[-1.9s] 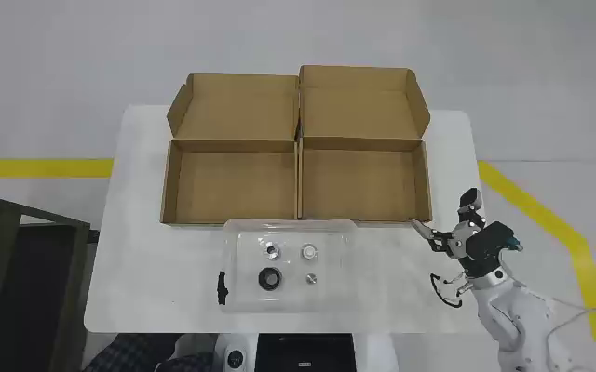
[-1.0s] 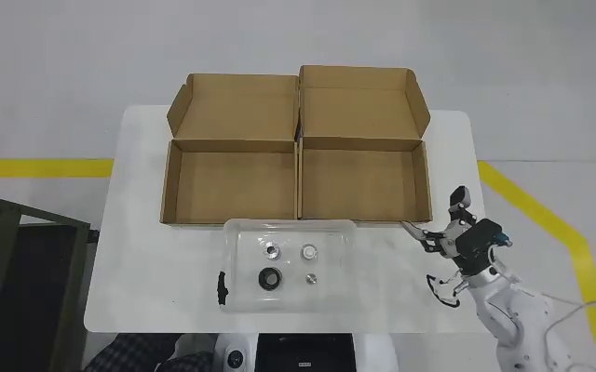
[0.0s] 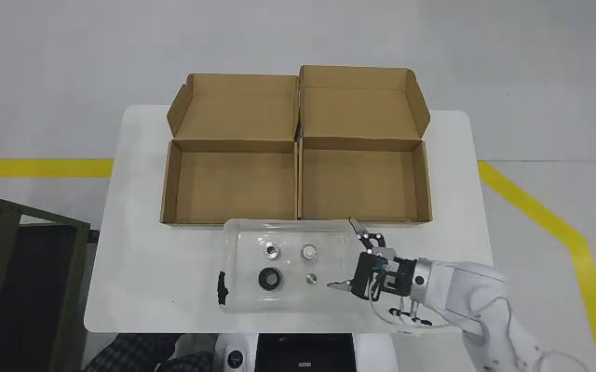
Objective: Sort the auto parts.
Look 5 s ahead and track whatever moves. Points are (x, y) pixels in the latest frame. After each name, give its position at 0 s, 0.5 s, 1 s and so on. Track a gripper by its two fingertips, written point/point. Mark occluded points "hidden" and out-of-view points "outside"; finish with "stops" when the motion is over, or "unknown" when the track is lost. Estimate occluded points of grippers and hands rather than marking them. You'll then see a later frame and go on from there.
white spray bottle: (309, 252) (309, 252) (309, 252) (309, 252) (309, 252) (310, 250) (326, 233) (342, 216) (351, 204) (343, 195) (334, 175)
robot's right gripper: (328, 288)/(346, 221) (307, 290)/(319, 224) (300, 289)/(311, 225) (300, 281)/(309, 231) (301, 266)/(307, 238) (294, 268)/(297, 250) (322, 234)/(328, 214) (344, 213)/(349, 194) (344, 213)/(349, 194) (328, 202)/(336, 186) (315, 177)/(325, 164)

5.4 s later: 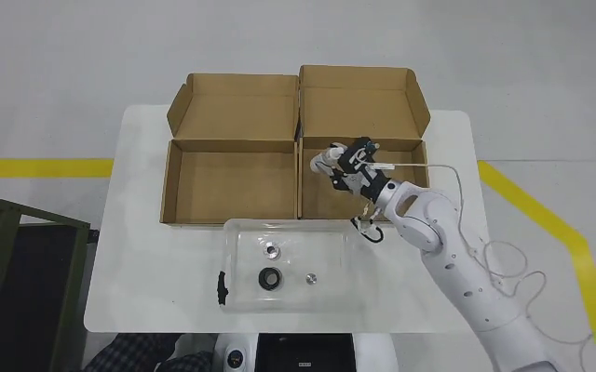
small vial with silver cap: (311, 279) (311, 279) (311, 279) (311, 279) (311, 279) (311, 279) hidden hidden hidden (301, 257) (303, 237)
robot's right gripper: (317, 162)/(327, 151) (316, 159)/(326, 149) (310, 166)/(326, 151) (305, 192)/(344, 143) (307, 273)/(326, 205) (314, 296)/(322, 230) (313, 303)/(316, 239) (311, 301)/(310, 251) (307, 281)/(307, 276) (298, 267)/(298, 261) (295, 244)/(295, 237)

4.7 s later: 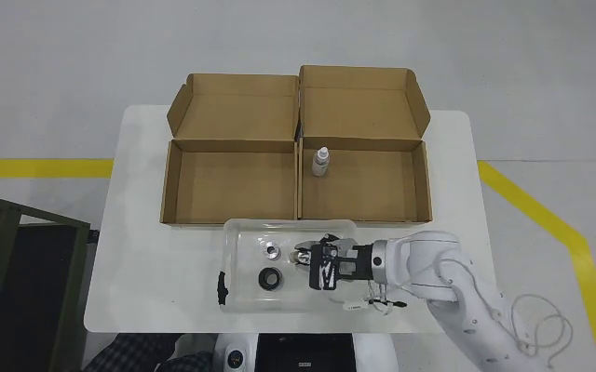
small vial with silver cap: (301, 257) (304, 224) (314, 206) (322, 193) (332, 187) hidden hidden hidden hidden (333, 188) (333, 188)
robot's right gripper: (296, 260)/(297, 254) (299, 230)/(300, 223) (306, 212)/(308, 206) (317, 197)/(319, 191) (325, 183)/(327, 179) (329, 185)/(331, 181) (325, 195)/(334, 181) (320, 195)/(335, 172) (290, 250)/(300, 216) (272, 263)/(278, 230) (269, 263)/(273, 231)

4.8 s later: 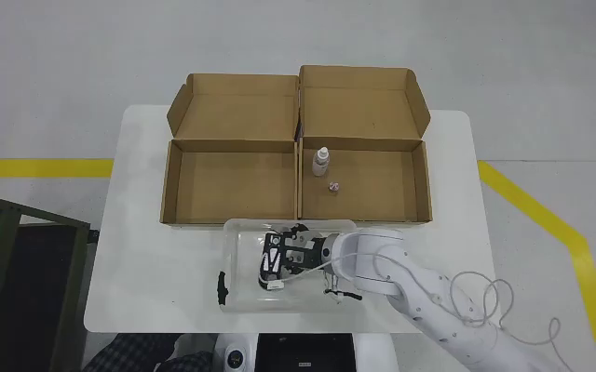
silver metal bushing: hidden hidden hidden hidden hidden (261, 242) (292, 213) (305, 200) (309, 192) (304, 183) (284, 175)
robot's right gripper: (270, 265)/(276, 227) (269, 264)/(273, 232) (268, 266)/(271, 235) (268, 265)/(270, 240) (260, 263)/(262, 245) (255, 252)/(258, 232) (281, 226)/(287, 204) (294, 212)/(300, 192) (299, 201)/(306, 184) (292, 195)/(300, 178) (268, 188)/(278, 172)

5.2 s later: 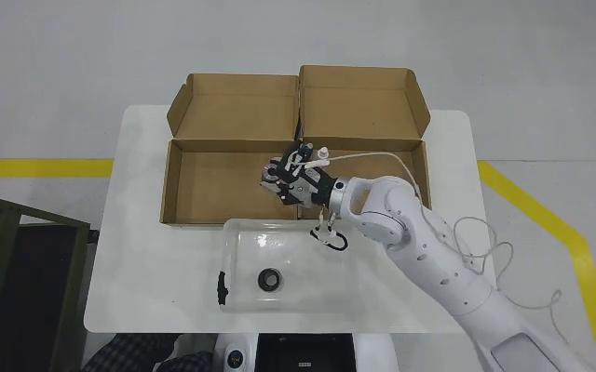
robot's right gripper: (261, 183)/(270, 168) (257, 168)/(267, 155) (261, 168)/(270, 155) (258, 174)/(270, 156) (245, 175)/(261, 151) (245, 206)/(258, 175) (262, 243)/(272, 203) (282, 279)/(284, 235) (285, 300)/(284, 255) (278, 302)/(275, 255) (269, 300)/(266, 257)

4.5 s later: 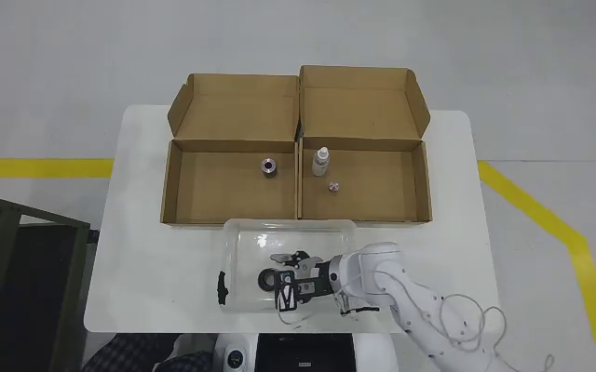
black ring sleeve: (270, 279) (268, 275) (265, 272) (267, 264) (282, 240) (297, 217) (302, 204) (291, 197) (277, 188) (268, 184) (267, 185)
robot's right gripper: (278, 302)/(275, 255) (269, 300)/(266, 257) (261, 291)/(260, 262) (259, 282)/(260, 252) (268, 254)/(274, 224) (286, 228)/(295, 200) (294, 217)/(304, 191) (282, 210)/(293, 185) (265, 202)/(278, 177) (257, 195)/(269, 172) (259, 194)/(270, 172)

